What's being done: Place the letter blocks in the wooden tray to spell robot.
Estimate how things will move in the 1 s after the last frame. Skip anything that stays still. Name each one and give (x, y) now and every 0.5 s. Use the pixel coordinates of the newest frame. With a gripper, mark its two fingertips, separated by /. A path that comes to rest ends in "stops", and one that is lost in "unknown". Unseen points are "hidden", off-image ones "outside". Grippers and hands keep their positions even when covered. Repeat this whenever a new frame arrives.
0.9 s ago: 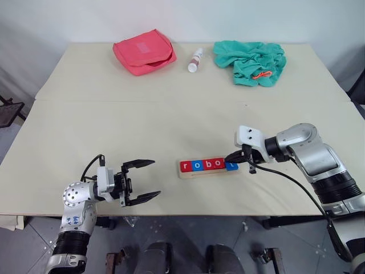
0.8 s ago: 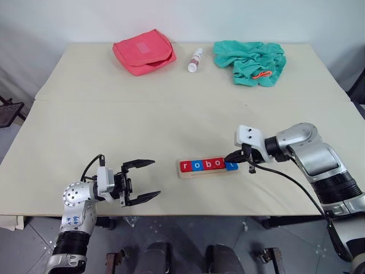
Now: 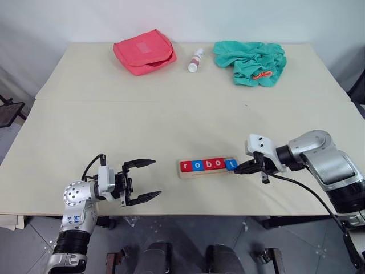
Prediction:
left gripper: (156, 161)/(161, 191) (156, 161)/(161, 191) (146, 152)/(156, 179)
right gripper: (233, 170)/(234, 172) (234, 165)/(234, 166) (250, 159)/(249, 169)

